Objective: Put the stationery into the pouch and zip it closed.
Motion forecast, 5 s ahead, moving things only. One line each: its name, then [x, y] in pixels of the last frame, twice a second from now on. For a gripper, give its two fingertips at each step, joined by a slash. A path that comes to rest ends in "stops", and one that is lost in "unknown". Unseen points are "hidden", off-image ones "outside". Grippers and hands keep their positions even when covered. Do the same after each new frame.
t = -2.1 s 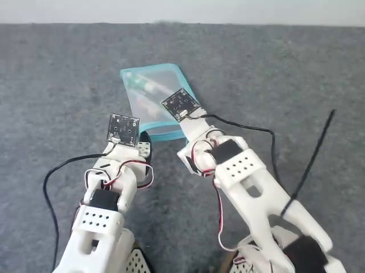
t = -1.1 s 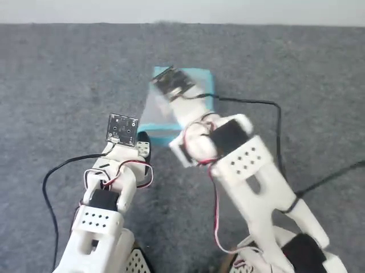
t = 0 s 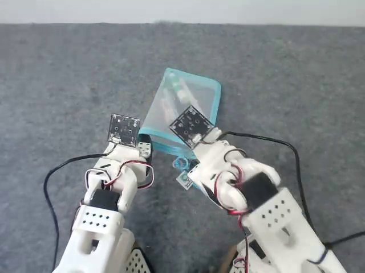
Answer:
translucent zip pouch with blue trim: [181, 113] [181, 113] [179, 112] [178, 110] [178, 110] [177, 109] [174, 107] stops
right gripper: [190, 163]/[196, 156] [191, 162]/[207, 147] [191, 161]/[210, 139] [189, 159]/[208, 134] [189, 158]/[205, 130] [191, 153]/[206, 130] [196, 143]/[207, 127] [200, 138]/[207, 127] [201, 141]/[208, 131] [180, 150]/[186, 144] [176, 150]/[182, 144]

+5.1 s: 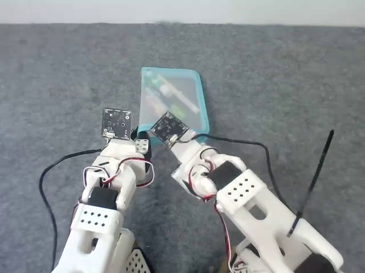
translucent zip pouch with blue trim: [173, 106] [173, 106] [172, 105] [171, 106] [171, 106] [170, 105] [166, 103] [165, 103] [165, 103] [168, 104] [183, 114]
right gripper: [176, 150]/[181, 144] [178, 151]/[186, 143] [179, 156]/[189, 143] [195, 146]/[209, 136] [205, 144]/[218, 134] [194, 142]/[208, 132] [205, 137]/[214, 130] [204, 135]/[209, 132] [207, 129]/[212, 127] [216, 126]/[220, 124] [199, 146]/[204, 142]

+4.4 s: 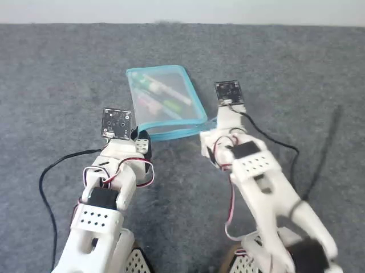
translucent zip pouch with blue trim: [165, 102] [180, 112] [195, 122] [206, 129] [199, 125] [192, 120] [187, 117] [187, 117] [186, 114] [178, 106] [170, 101]
left gripper: [138, 127]/[142, 130] [140, 129]/[144, 131] [142, 130]/[146, 132] [144, 131]/[148, 133] [145, 131]/[149, 134] [146, 131]/[149, 135] [146, 131]/[149, 136] [145, 131]/[149, 135] [145, 130]/[148, 134] [136, 125]/[143, 127] [112, 121]/[134, 122]
right gripper: [219, 122]/[224, 121] [202, 142]/[207, 139] [186, 161]/[191, 157] [174, 176]/[180, 169] [181, 171]/[194, 156] [188, 167]/[207, 144] [194, 164]/[217, 134] [192, 169]/[212, 139] [193, 151]/[208, 130] [198, 130]/[204, 123] [194, 120]/[198, 115]

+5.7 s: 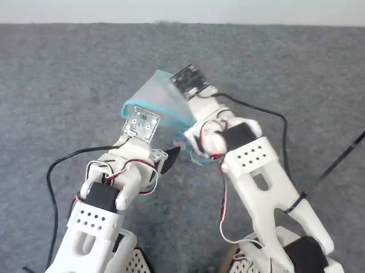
translucent zip pouch with blue trim: [167, 102] [163, 105] [163, 107] [161, 106] [163, 106] [162, 105] [162, 105] stops
left gripper: [145, 137]/[181, 147] [148, 138]/[175, 145] [153, 140]/[166, 144] [156, 141]/[160, 143] [156, 142]/[160, 143] [156, 141]/[160, 143] [156, 141]/[160, 143] [154, 143]/[158, 144] [152, 143]/[156, 145] [150, 142]/[154, 144] [147, 141]/[151, 143]
right gripper: [190, 126]/[194, 121] [180, 133]/[185, 129] [178, 136]/[183, 132] [175, 137]/[180, 130] [174, 146]/[190, 121] [173, 153]/[187, 123] [173, 152]/[186, 133] [178, 153]/[195, 131] [180, 153]/[199, 126] [172, 152]/[190, 124] [167, 149]/[182, 124]

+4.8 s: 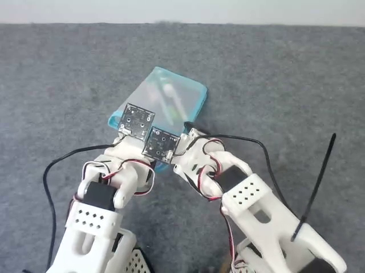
translucent zip pouch with blue trim: [160, 105] [158, 104] [157, 102] [155, 100] [152, 99] [150, 101] [149, 106] [148, 111] [146, 114] [146, 116] [150, 116]
left gripper: [148, 142]/[152, 143] [145, 141]/[149, 143] [145, 141]/[149, 143] [145, 141]/[149, 143] [145, 141]/[149, 143] [145, 142]/[149, 143] [145, 143]/[149, 145] [144, 144]/[148, 146] [142, 146]/[146, 148] [142, 152]/[146, 154] [149, 154]/[153, 156]
right gripper: [168, 151]/[184, 123] [165, 146]/[179, 125] [165, 137]/[176, 121] [163, 134]/[174, 119] [164, 132]/[172, 119] [165, 133]/[172, 122] [162, 138]/[171, 125] [159, 144]/[170, 128] [155, 150]/[167, 133] [151, 159]/[163, 141] [164, 157]/[175, 142]

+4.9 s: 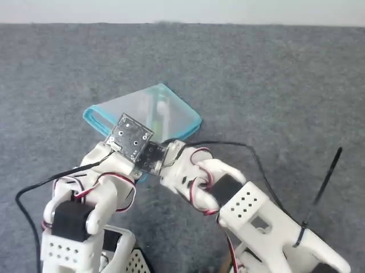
translucent zip pouch with blue trim: [145, 117] [167, 113] [176, 124] [176, 124] [176, 124] [177, 123] [182, 119] [183, 110] [177, 104] [173, 123] [173, 138]
left gripper: [143, 153]/[147, 155] [176, 158]/[180, 160] [172, 162]/[190, 177] [132, 163]/[149, 176] [129, 162]/[144, 174] [136, 159]/[147, 164] [146, 153]/[157, 157] [148, 133]/[154, 137] [138, 108]/[143, 108] [125, 101]/[132, 101] [138, 135]/[149, 139]
right gripper: [151, 160]/[163, 142] [213, 147]/[220, 140] [215, 146]/[222, 139] [211, 159]/[218, 152] [207, 163]/[214, 156] [207, 163]/[214, 156] [207, 163]/[214, 156] [207, 163]/[214, 156] [208, 165]/[215, 158] [211, 166]/[217, 160] [214, 165]/[220, 159]

